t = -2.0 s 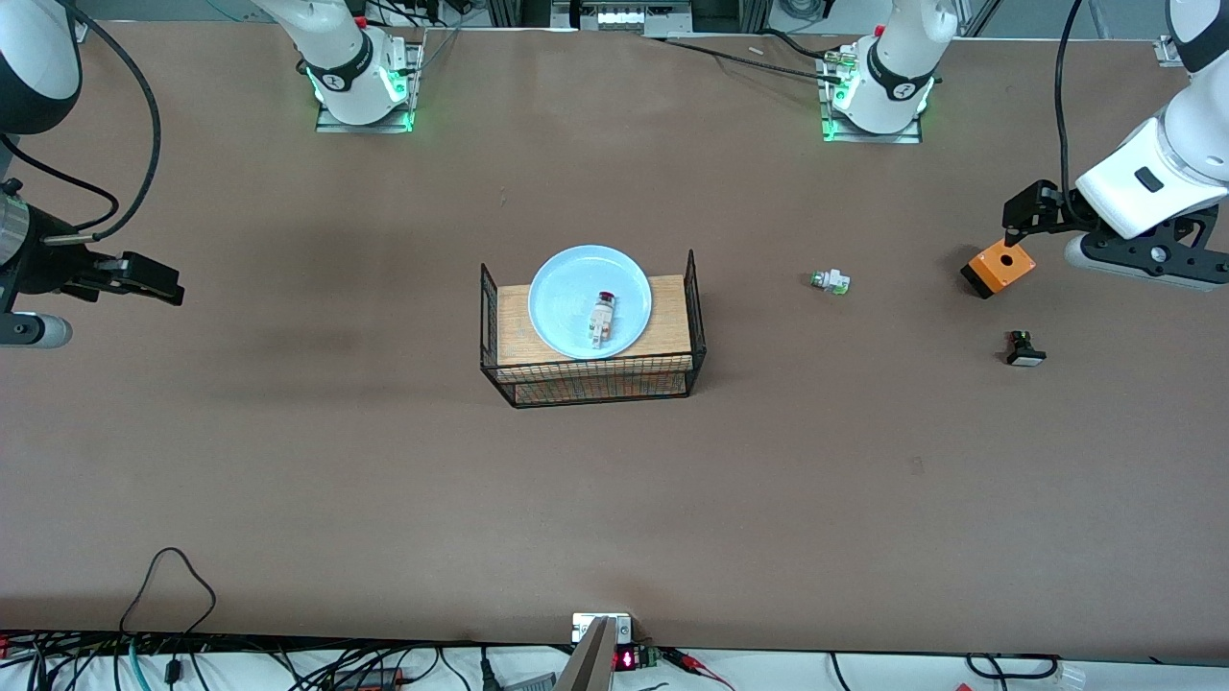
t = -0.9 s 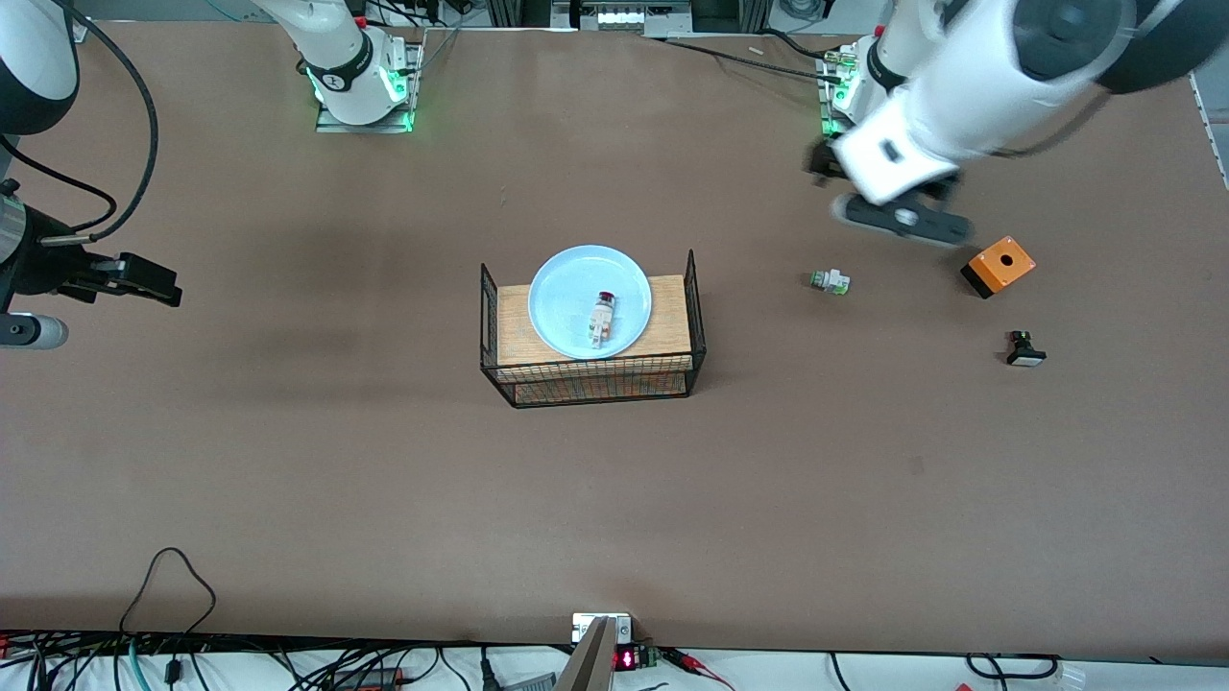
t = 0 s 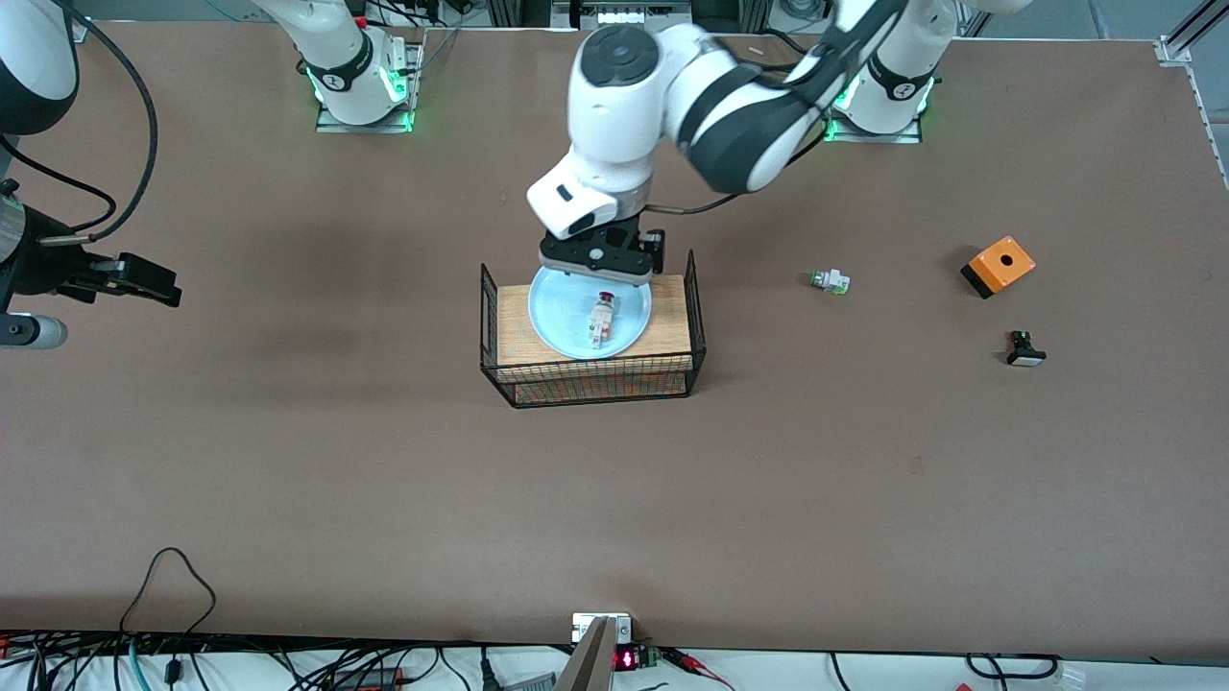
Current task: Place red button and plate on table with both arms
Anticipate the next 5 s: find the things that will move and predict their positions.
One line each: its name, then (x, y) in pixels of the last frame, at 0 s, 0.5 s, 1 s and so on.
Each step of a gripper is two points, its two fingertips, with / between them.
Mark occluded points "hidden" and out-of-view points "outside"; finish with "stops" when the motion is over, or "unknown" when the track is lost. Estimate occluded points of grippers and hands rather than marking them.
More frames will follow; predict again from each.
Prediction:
red button with white body: (601, 319) (601, 319) (601, 319) (610, 317) (674, 302) hidden hidden hidden hidden hidden (916, 353)
robot's left gripper: (569, 269)/(632, 281) (558, 300)/(615, 309) (567, 312)/(614, 319) (582, 323)/(608, 327) (585, 290)/(608, 292) (759, 299)/(786, 299) (925, 343)/(951, 351) (957, 355)/(978, 364) (930, 364)/(948, 373) (905, 359)/(926, 370) (922, 343)/(976, 364)
robot's right gripper: (97, 295)/(174, 299) (97, 295)/(175, 299) (98, 295)/(175, 299) (98, 295)/(175, 299) (98, 295)/(175, 299) (99, 295)/(176, 299) (100, 295)/(177, 299) (100, 295)/(178, 299) (104, 296)/(181, 298) (208, 281)/(282, 294) (305, 271)/(362, 308)

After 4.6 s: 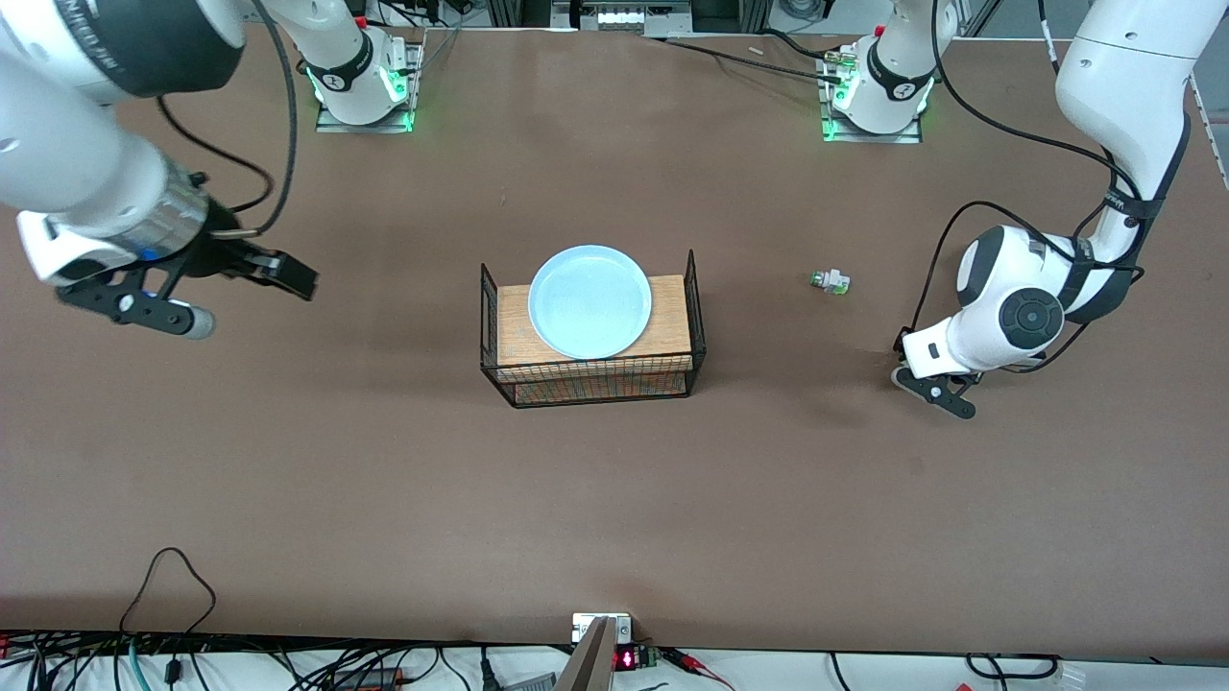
light blue plate: (590, 301) (590, 301) (590, 301) (590, 301) (590, 301) (590, 301) (590, 301) (590, 301) (598, 308) (603, 308) (600, 275)
robot's left gripper: (904, 358)/(931, 372) (928, 338)/(986, 356) (979, 315)/(1053, 324) (1020, 300)/(1101, 305) (1020, 236)/(1097, 242) (1009, 229)/(1087, 236) stops
robot's right gripper: (233, 274)/(303, 293) (330, 275)/(385, 314) (462, 281)/(501, 329) (482, 267)/(516, 315) (539, 269)/(570, 316) (528, 277)/(565, 318) (521, 277)/(559, 313) (532, 275)/(565, 305) (548, 279)/(564, 293) (563, 275)/(565, 277) (560, 237)/(561, 238)

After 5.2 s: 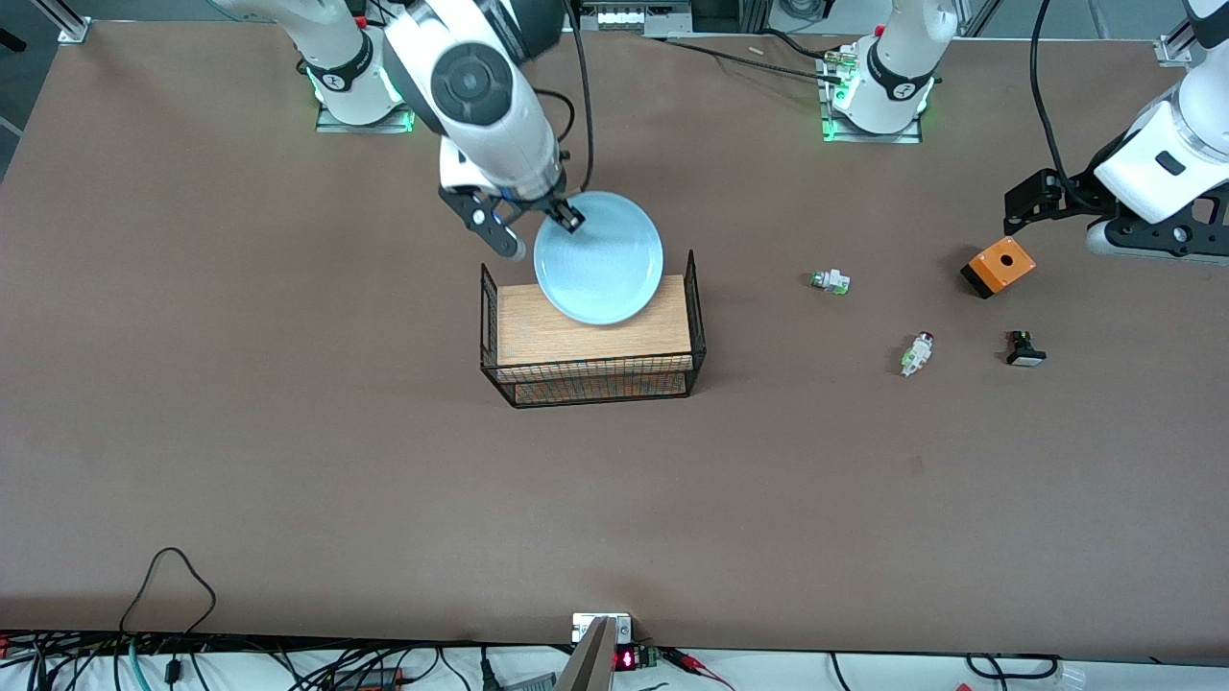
light blue plate: (597, 257) (565, 196) (516, 143) (378, 207) (305, 294) (317, 349) (332, 378) (340, 389) (347, 398) stops
robot's left gripper: (1008, 229)/(1086, 236) (1008, 229)/(1086, 235) (1008, 227)/(1086, 234) (1003, 234)/(1079, 241) (999, 250)/(1074, 256) stops
robot's right gripper: (555, 211)/(556, 212) (541, 150)/(542, 152) (458, 96)/(459, 97) (298, 188)/(300, 188) (235, 296)/(237, 296) (255, 357)/(256, 357) (272, 386)/(274, 385) (286, 404)/(288, 403) (291, 410)/(293, 409) (291, 413)/(304, 410) (284, 422)/(325, 411)

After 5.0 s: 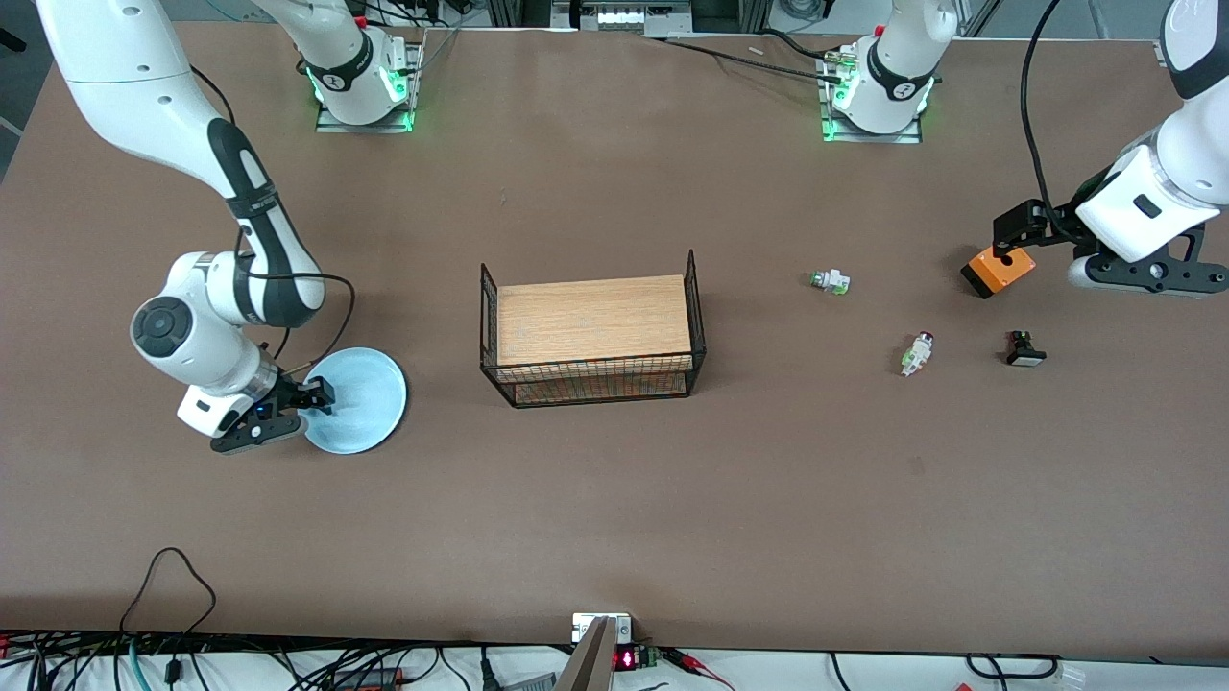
robot's right gripper: (284, 421)/(322, 410) (297, 420)/(348, 405) (269, 391)/(322, 377) (166, 366)/(231, 350) (73, 293)/(155, 276) (89, 223)/(170, 204) (87, 237)/(167, 226) (101, 278)/(178, 268) (100, 278)/(177, 270) (101, 274)/(178, 275) (109, 263)/(183, 270)

